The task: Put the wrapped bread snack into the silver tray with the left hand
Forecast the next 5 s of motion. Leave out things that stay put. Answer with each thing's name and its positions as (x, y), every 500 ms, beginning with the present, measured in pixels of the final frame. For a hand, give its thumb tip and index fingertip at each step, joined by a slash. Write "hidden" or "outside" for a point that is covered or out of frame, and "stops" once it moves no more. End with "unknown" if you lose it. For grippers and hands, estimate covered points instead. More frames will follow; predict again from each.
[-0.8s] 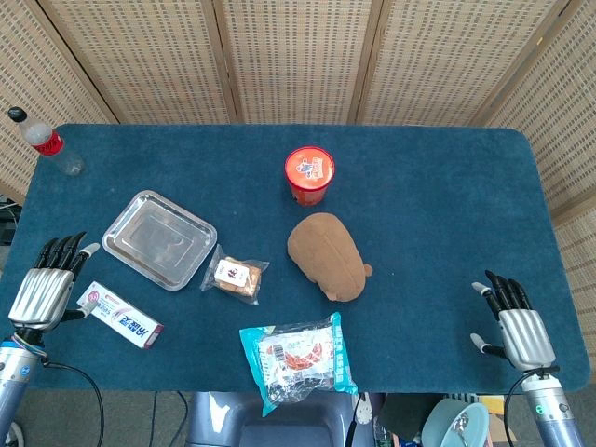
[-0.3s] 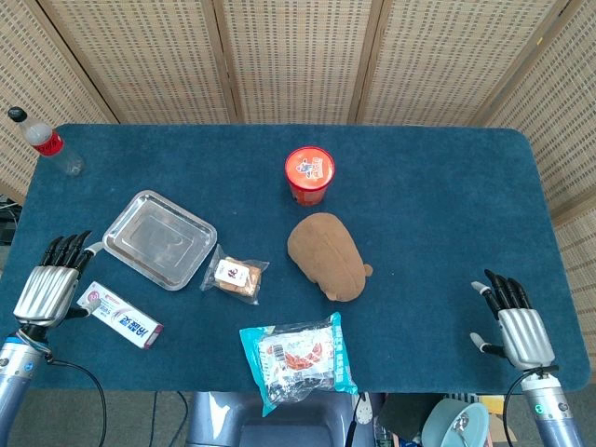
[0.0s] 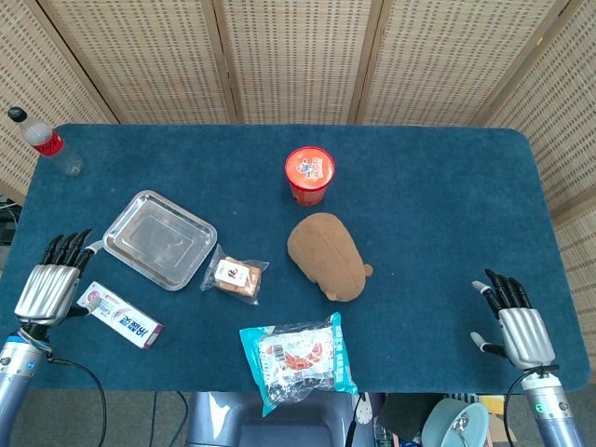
wrapped bread snack: (235, 275) (235, 275) (235, 275) (235, 275) (236, 275) (235, 270) (217, 257) (184, 245) (158, 230) (153, 225) (156, 241)
left robot hand: (99, 300)/(102, 243) (123, 300)/(123, 248) (183, 298)/(192, 240) (213, 303)/(229, 248) (227, 295)/(243, 255) (225, 280)/(238, 254) (206, 267)/(218, 241) (172, 258)/(182, 229) (147, 244)/(157, 215) (143, 238)/(152, 209) (138, 246)/(144, 205)
right robot hand: (472, 333)/(473, 282) (475, 335)/(476, 284) (478, 337)/(480, 287) (483, 338)/(486, 288) (489, 341)/(494, 290) (491, 342)/(496, 291) (492, 343)/(498, 293) (494, 344)/(501, 294) (489, 343)/(497, 293) stops

